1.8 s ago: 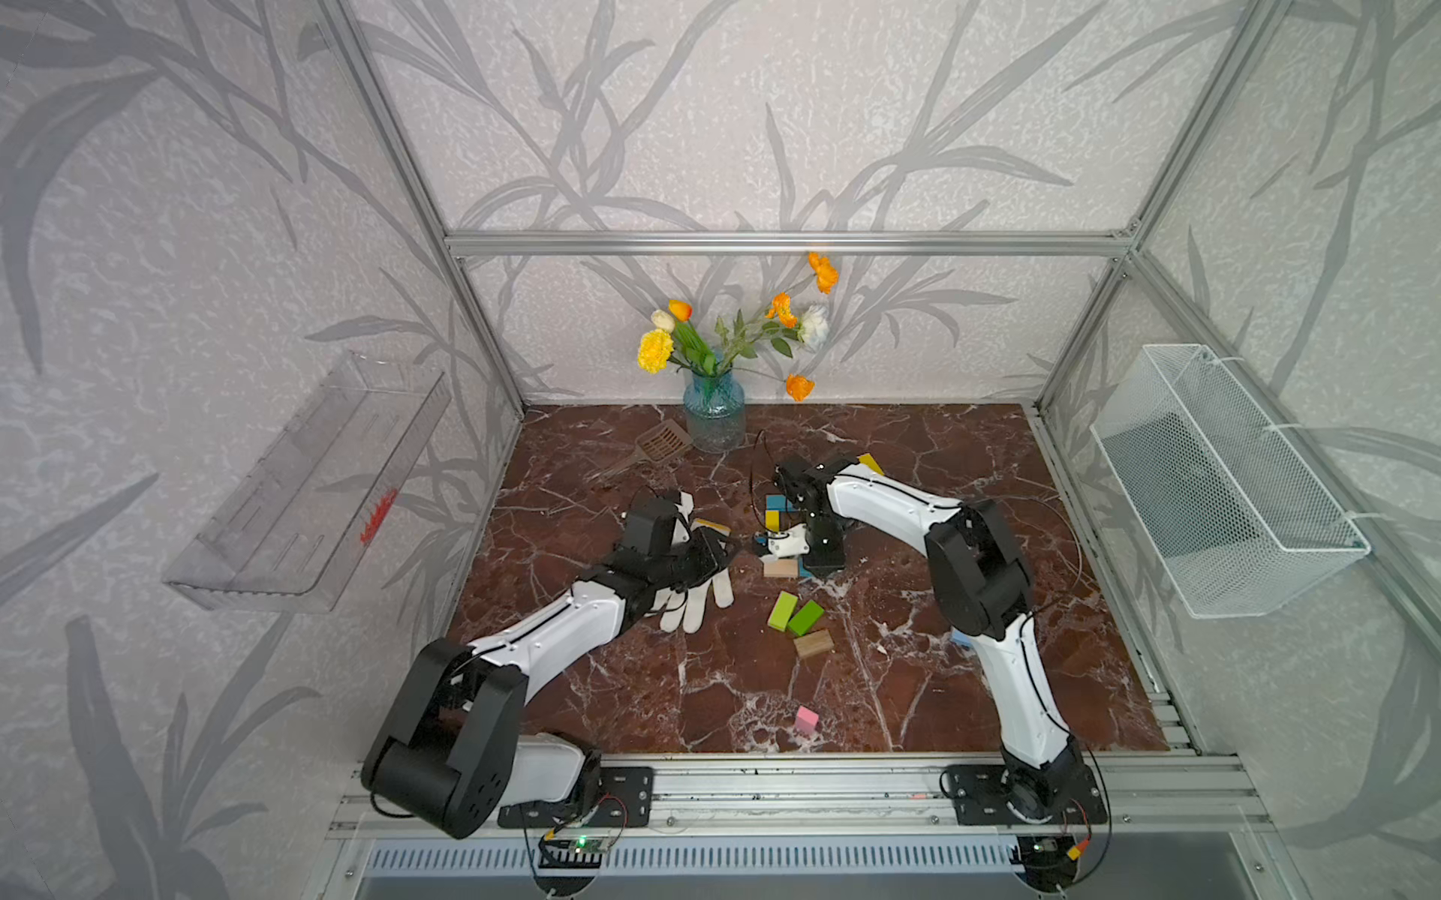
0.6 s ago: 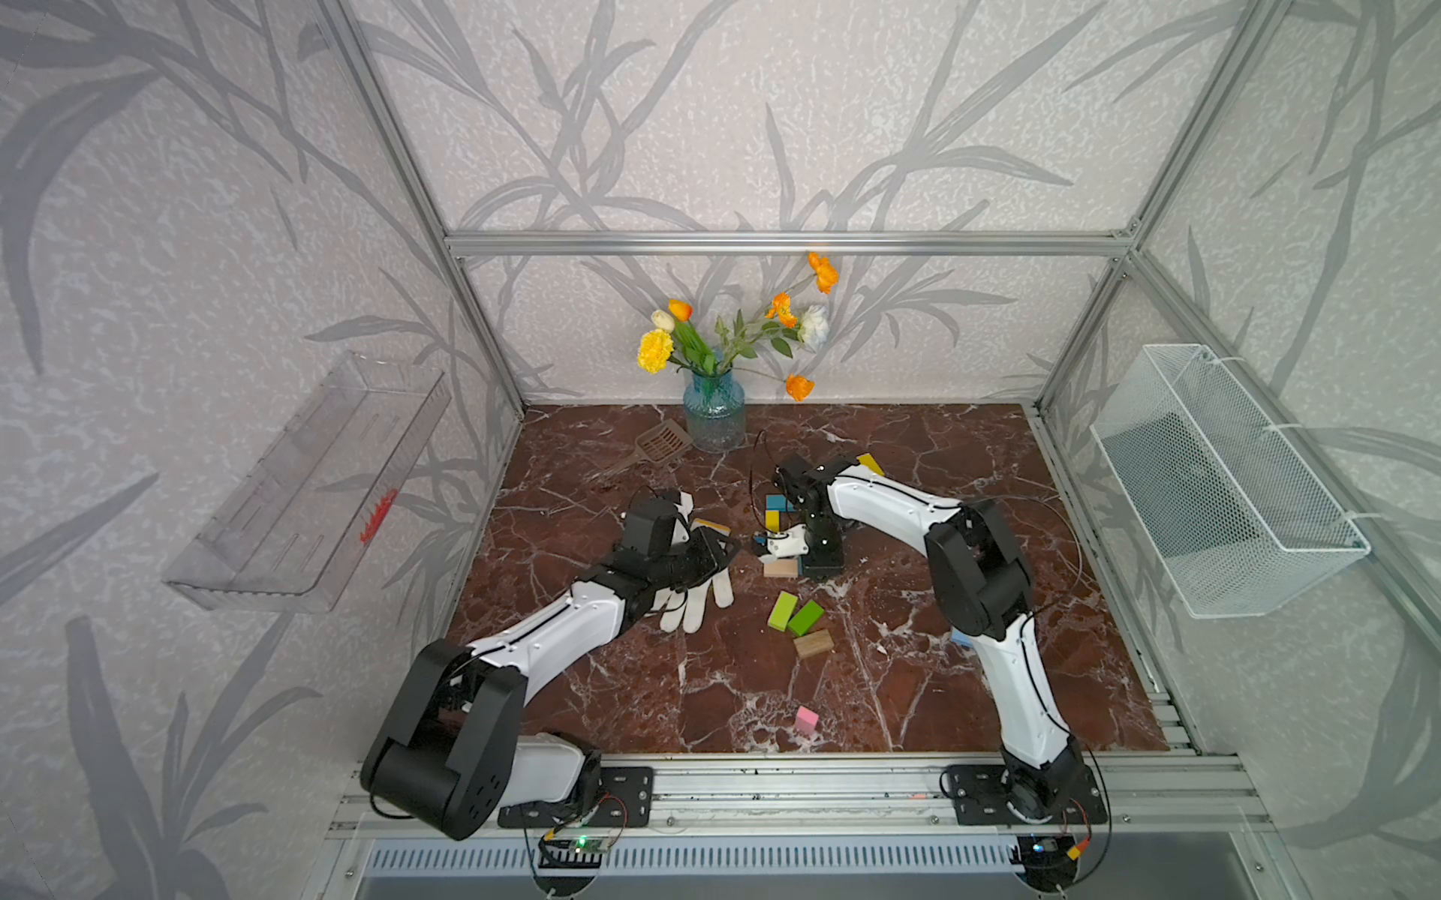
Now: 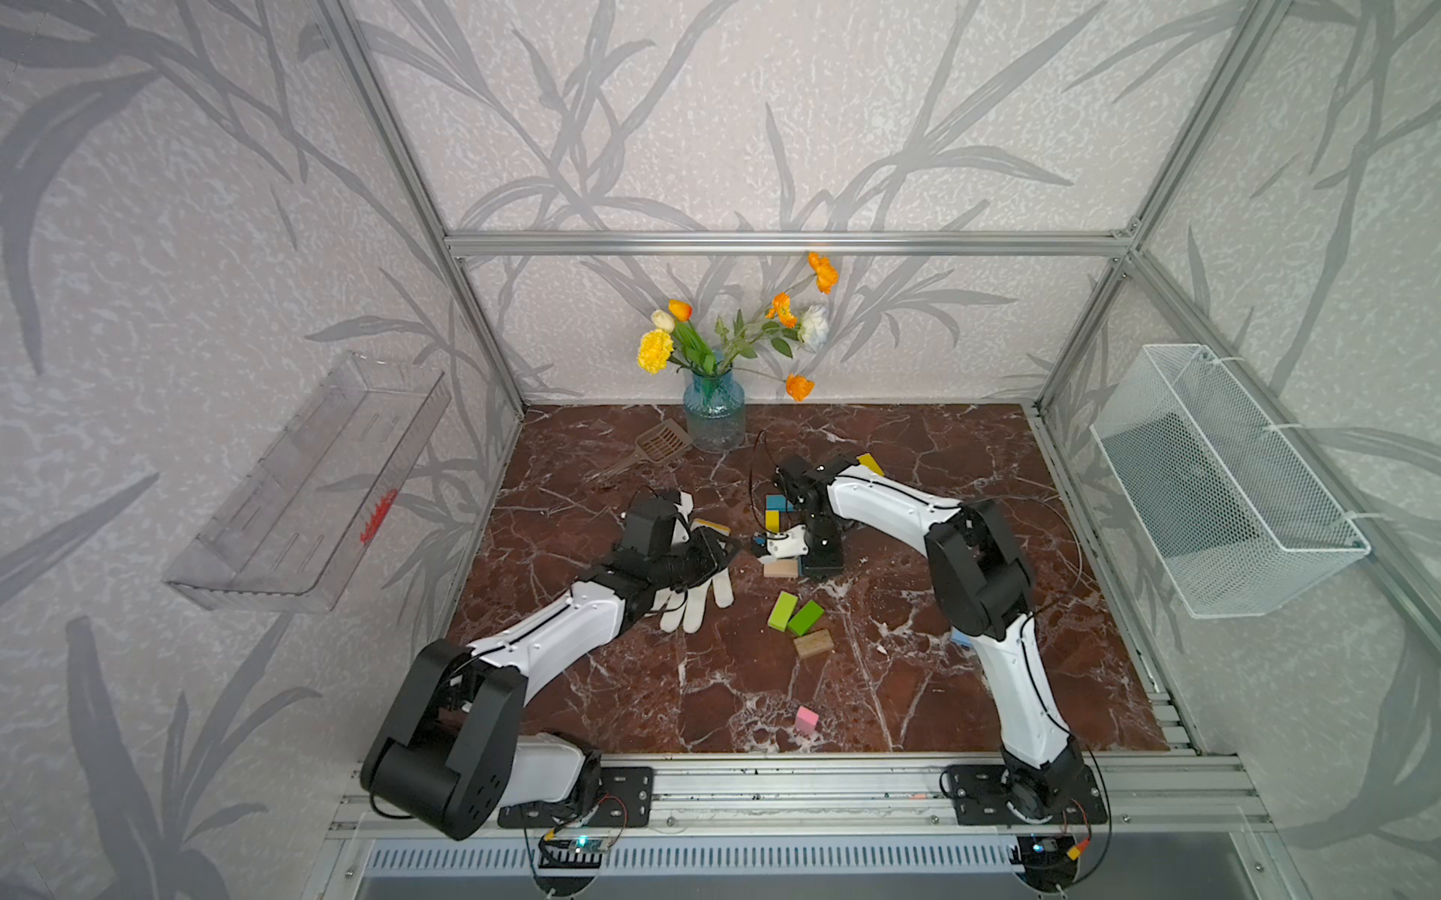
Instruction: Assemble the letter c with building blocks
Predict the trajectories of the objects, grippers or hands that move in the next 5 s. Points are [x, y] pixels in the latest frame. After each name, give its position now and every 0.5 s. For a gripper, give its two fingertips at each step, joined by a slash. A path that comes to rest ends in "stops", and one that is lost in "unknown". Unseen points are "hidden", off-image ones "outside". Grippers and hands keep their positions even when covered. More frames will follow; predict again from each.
robot's left gripper: [728, 552]/[739, 545] [727, 552]/[737, 545] [720, 560]/[736, 550] [742, 569]/[764, 561] [755, 592]/[780, 588] [769, 597]/[794, 597] [770, 609]/[794, 611] stops
robot's right gripper: [817, 582]/[815, 559] [817, 568]/[818, 540] [839, 565]/[853, 544] [846, 564]/[870, 558] [865, 582]/[892, 582] [872, 594]/[898, 597] stops

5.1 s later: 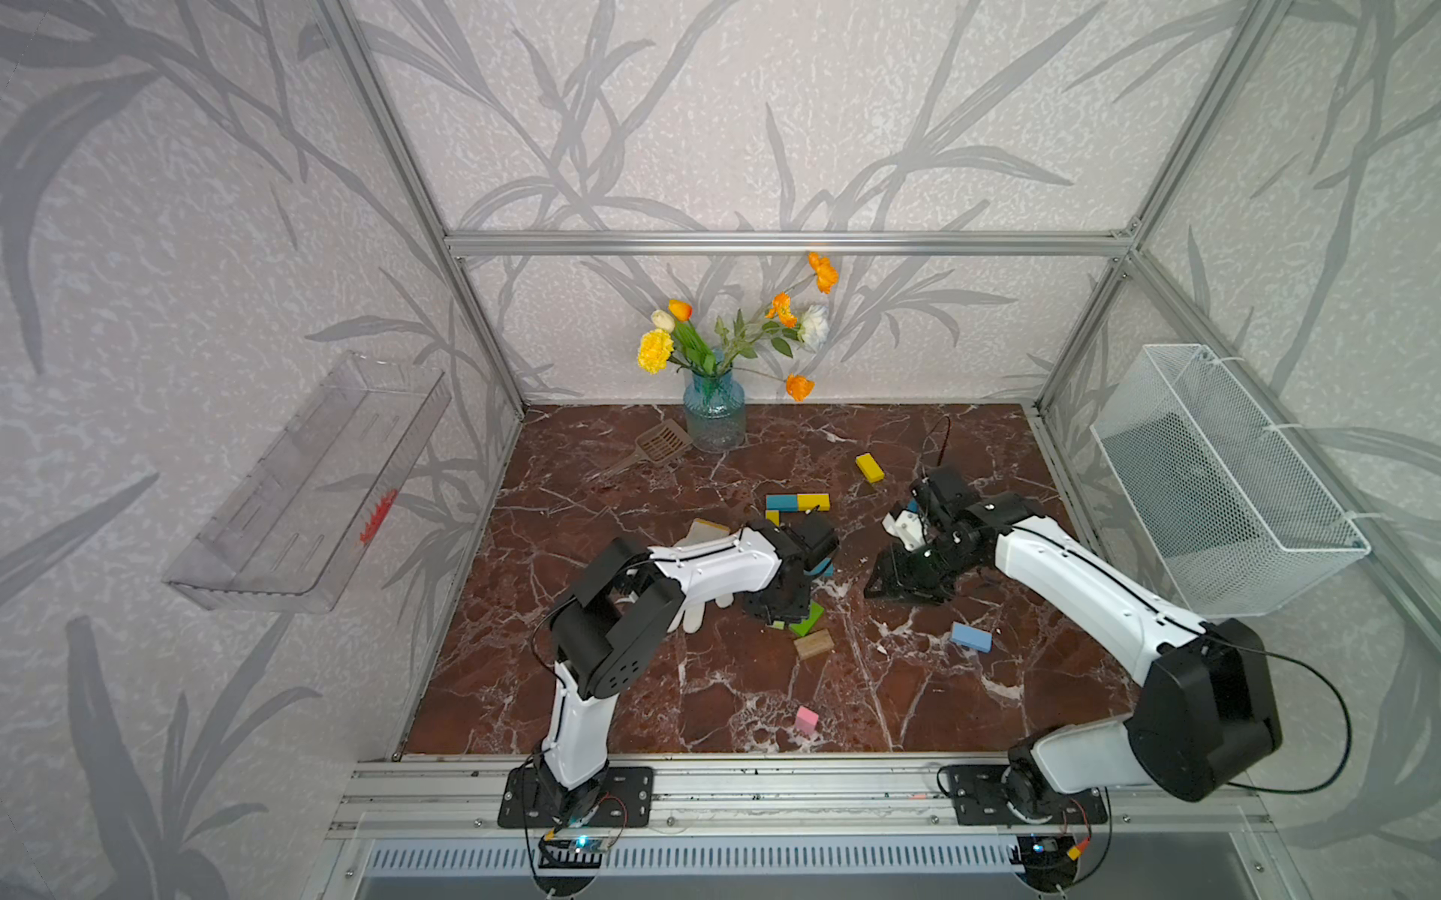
lime green block: [781, 610] [785, 601] [817, 574] [834, 564] [840, 560] [843, 560] [845, 556] [847, 547] [883, 515] [883, 505] [893, 517]
robot's left gripper: [768, 613]/[787, 614] [771, 610]/[787, 611] [802, 568]/[818, 570] [825, 569]/[841, 572] [831, 568]/[846, 572] [838, 572]/[853, 576] [838, 572]/[853, 577] [820, 569]/[845, 577] [784, 544]/[808, 545] [793, 550]/[814, 549] [793, 551]/[813, 550]
robot's right gripper: [866, 594]/[891, 600] [862, 593]/[885, 599] [847, 577]/[861, 586] [847, 558]/[857, 569] [848, 553]/[860, 564] [850, 553]/[856, 559] [852, 554]/[855, 558] [856, 535]/[859, 538] [892, 502]/[895, 505] [887, 489]/[890, 490] [900, 502]/[904, 504]

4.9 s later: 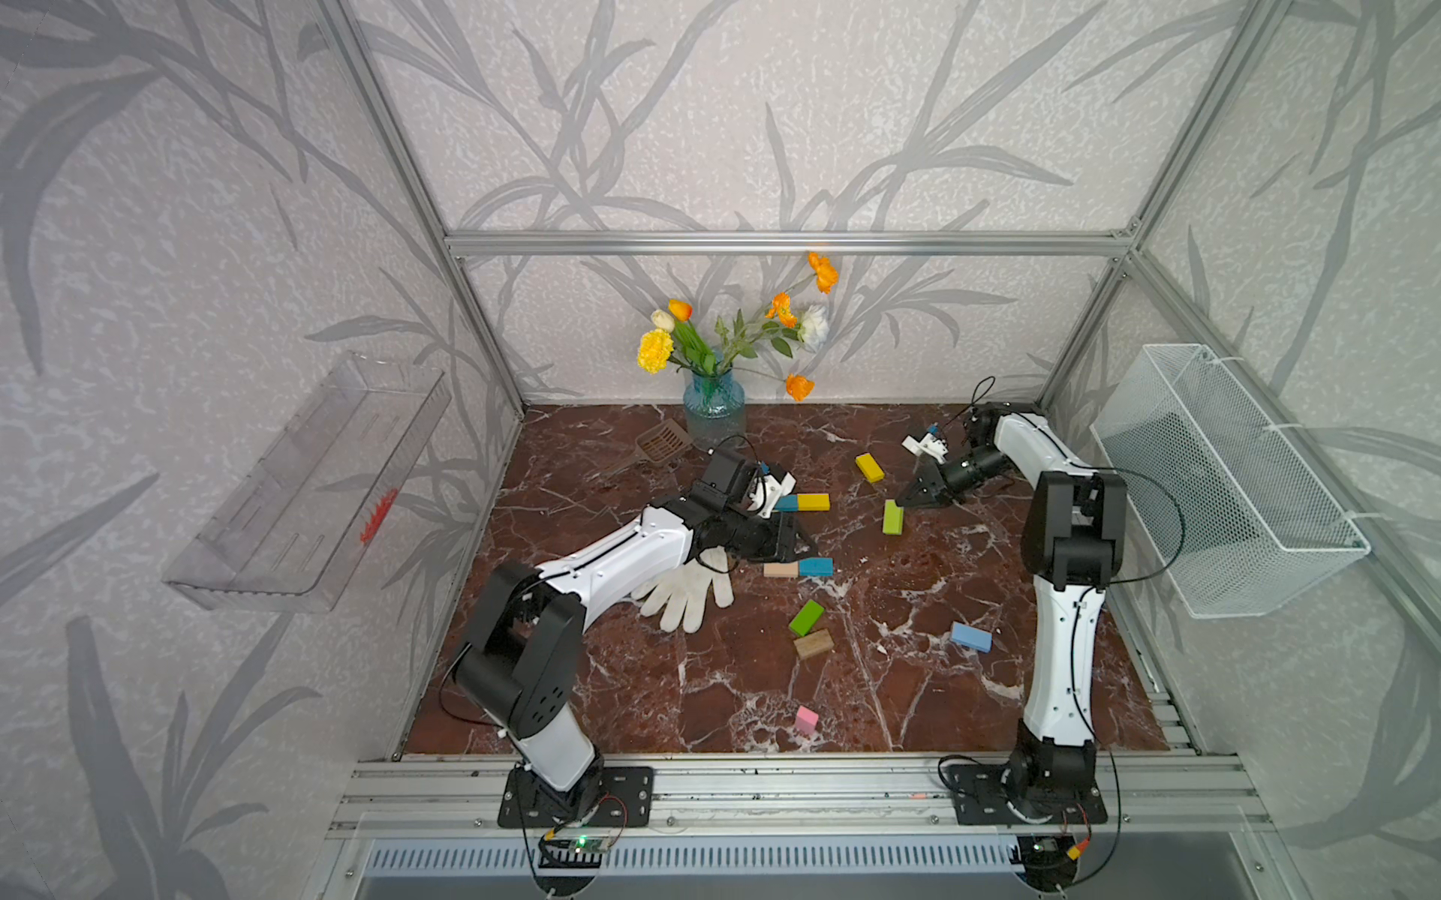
yellow block: [869, 468] [869, 468] [869, 468] [869, 468] [869, 468] [869, 468] [869, 468] [869, 468] [874, 470] [881, 479] [896, 513]
robot's left gripper: [794, 551]/[814, 550] [791, 551]/[810, 548] [792, 550]/[811, 546] [788, 550]/[805, 545] [778, 548]/[795, 543] [773, 544]/[790, 538] stops
robot's right gripper: [898, 503]/[901, 505] [900, 502]/[903, 504] [894, 497]/[903, 503] [890, 495]/[910, 502] [862, 473]/[894, 474] [853, 463]/[883, 459] [857, 465]/[881, 458] [858, 472]/[879, 466] [862, 472]/[875, 469] [879, 477]/[894, 475] [904, 543]/[920, 544]

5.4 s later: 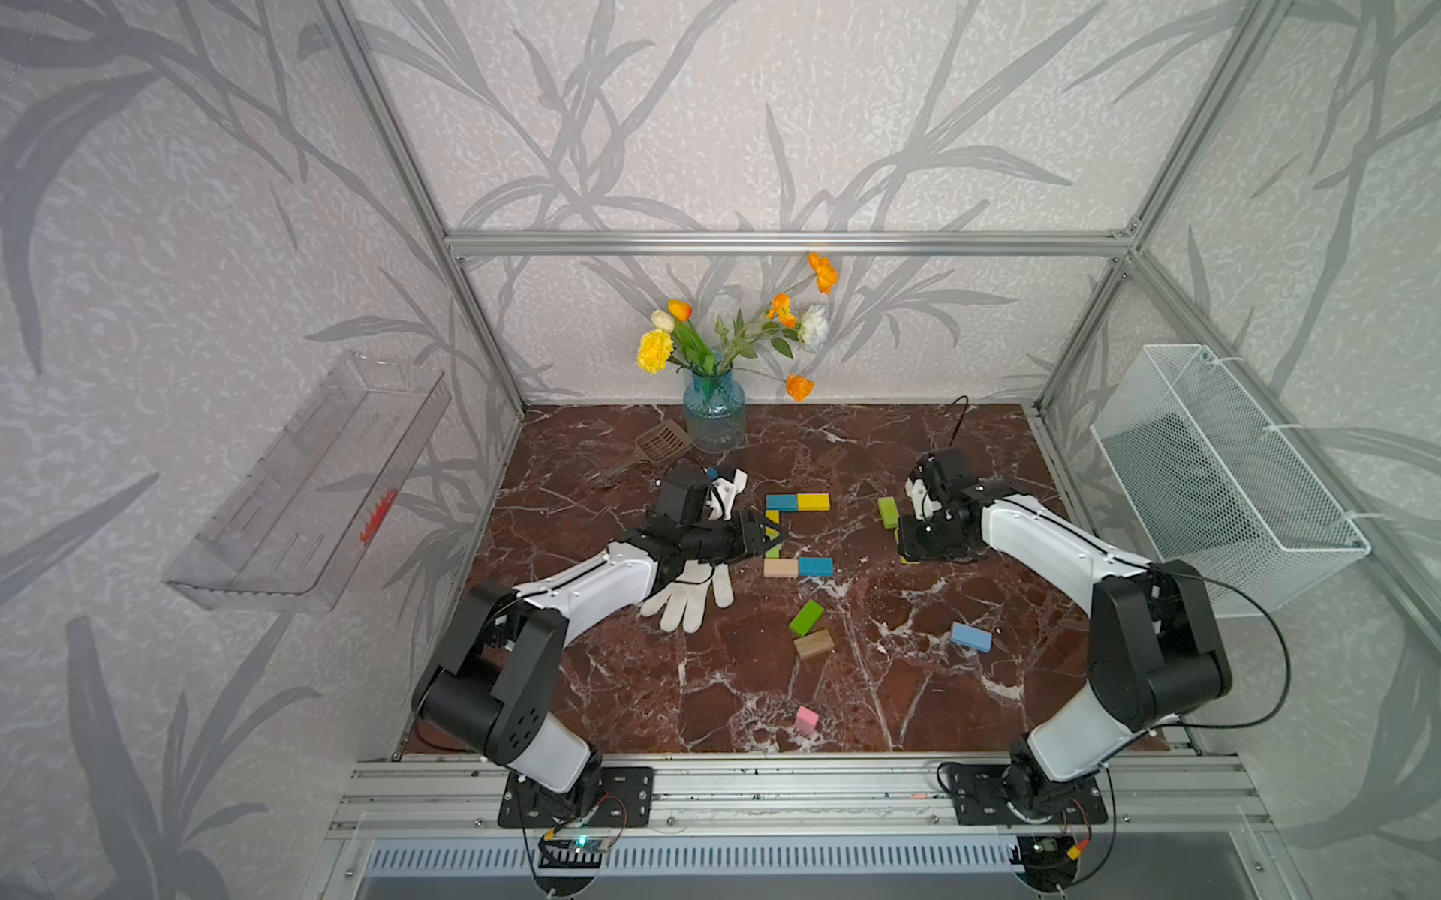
robot's right gripper: [901, 549]/[917, 550] [897, 549]/[913, 549] [895, 554]/[910, 554] [893, 555]/[908, 555] [889, 547]/[905, 546] [890, 546]/[905, 546] [887, 545]/[910, 545] [891, 543]/[919, 544] [936, 564]/[966, 576] [971, 618]/[1000, 651] [969, 632]/[989, 676]

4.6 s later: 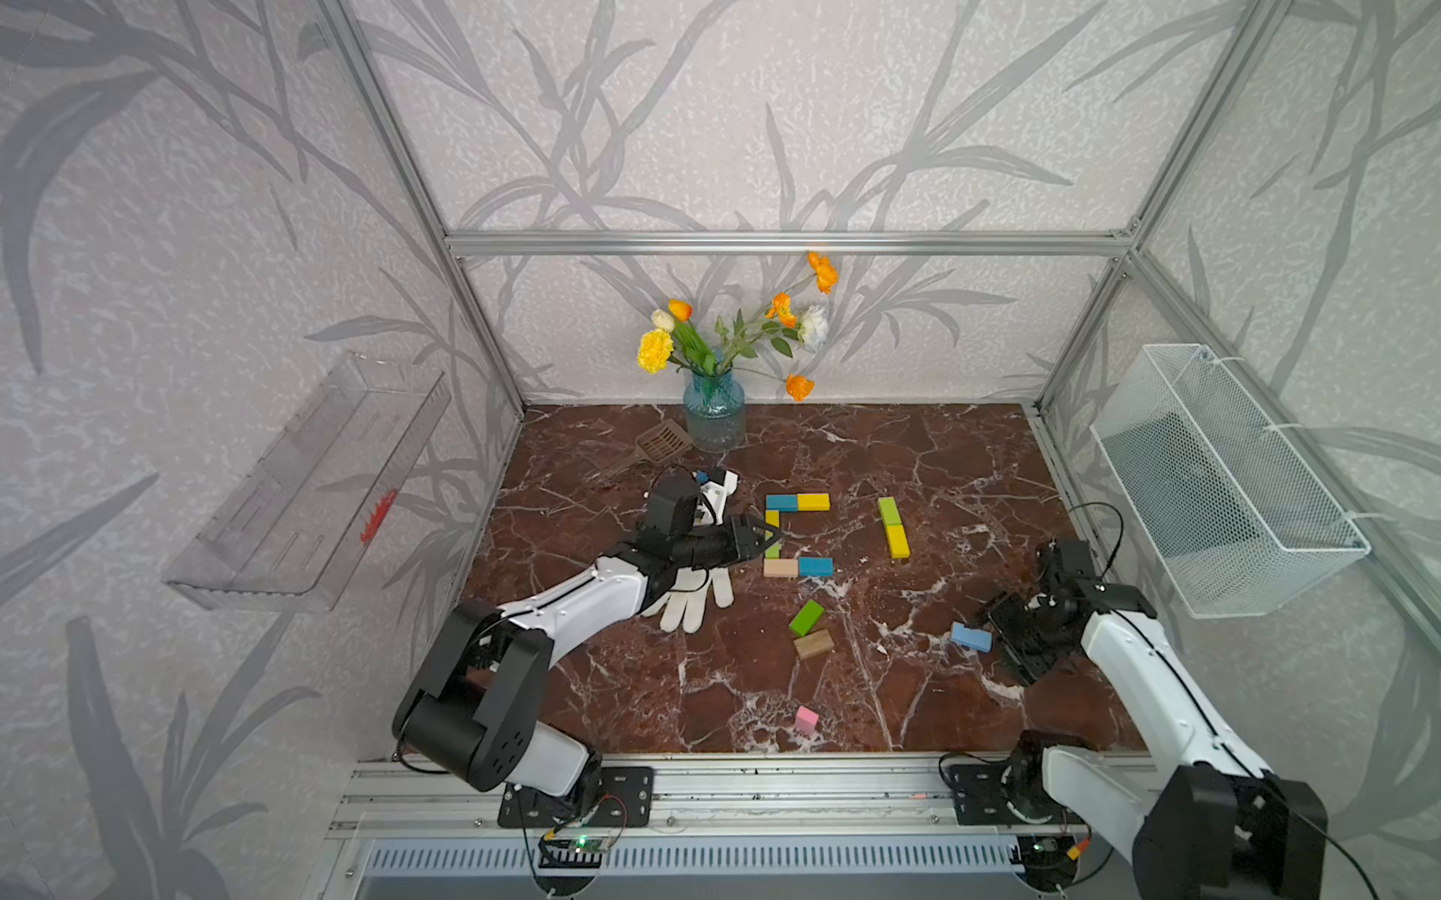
light blue block: [970, 637] [970, 637] [970, 637] [969, 635] [967, 624] [969, 612] [958, 578] [938, 532] [918, 506] [913, 485] [905, 481]
robot's right gripper: [968, 627]/[997, 667] [970, 631]/[988, 676] [969, 624]/[983, 666] [970, 617]/[980, 645] [967, 613]/[979, 635] [970, 617]/[980, 632] [968, 566]/[977, 581] [938, 522]/[945, 537] [923, 497]/[929, 510] [919, 479]/[924, 492] [907, 474]/[912, 487]

